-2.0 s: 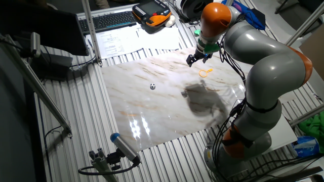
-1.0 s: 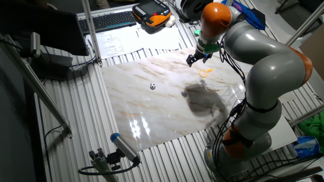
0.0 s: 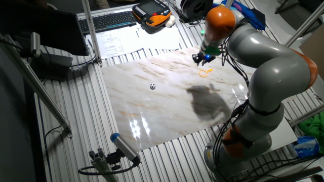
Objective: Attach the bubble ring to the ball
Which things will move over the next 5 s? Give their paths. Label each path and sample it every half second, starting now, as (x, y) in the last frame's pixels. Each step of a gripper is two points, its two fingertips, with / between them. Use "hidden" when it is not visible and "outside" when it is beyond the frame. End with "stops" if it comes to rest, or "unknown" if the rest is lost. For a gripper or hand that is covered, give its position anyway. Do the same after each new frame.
gripper: (197, 65)/(201, 65) (205, 64)/(205, 64) (208, 63)/(208, 63) (208, 62)/(208, 62) (208, 62)/(208, 62) (208, 62)/(208, 62) (210, 62)/(211, 63) (210, 64)/(211, 65) (212, 66)/(213, 67) (210, 66)/(213, 69) (209, 68)/(212, 71)

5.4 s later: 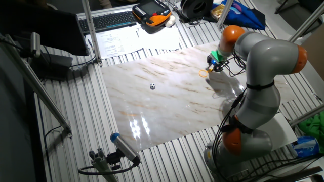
orange bubble ring: (205, 73) (205, 73) (205, 73) (205, 73) (206, 73) (206, 72) (203, 69) (201, 67) (201, 67) (201, 67) (198, 67)
gripper: (208, 68)/(211, 71) (207, 66)/(211, 71) (206, 67)/(211, 72) (206, 67)/(210, 72) (207, 69)/(209, 71) (208, 68)/(209, 70) (206, 65)/(207, 67) (203, 63)/(205, 65) stops

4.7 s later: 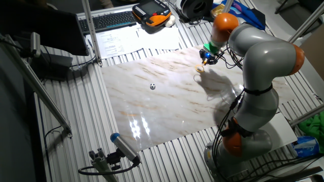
orange bubble ring: (201, 67) (196, 67) (191, 68) (186, 68) (182, 68) (177, 68) (178, 68) (175, 68) (167, 71) (158, 76) (153, 78)
gripper: (202, 63)/(204, 64) (201, 62)/(202, 64) (195, 63)/(197, 65) (189, 64)/(190, 66) (182, 65)/(183, 67) (181, 65)/(183, 66) (181, 65)/(183, 66) (178, 65)/(180, 67) (171, 67)/(173, 69) (164, 72)/(165, 74) (159, 74)/(160, 76)

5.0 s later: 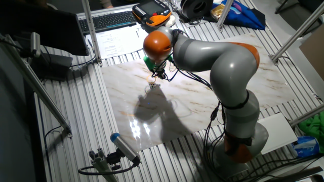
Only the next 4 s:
orange bubble ring: (153, 78) (153, 82) (153, 83) (153, 84) stops
gripper: (159, 74)/(160, 76) (159, 75)/(160, 77) (158, 77)/(159, 79) (159, 78)/(160, 80) (160, 78)/(161, 80) (159, 78)/(161, 81) (158, 77)/(161, 81) (157, 75)/(162, 80) (162, 71)/(168, 75)

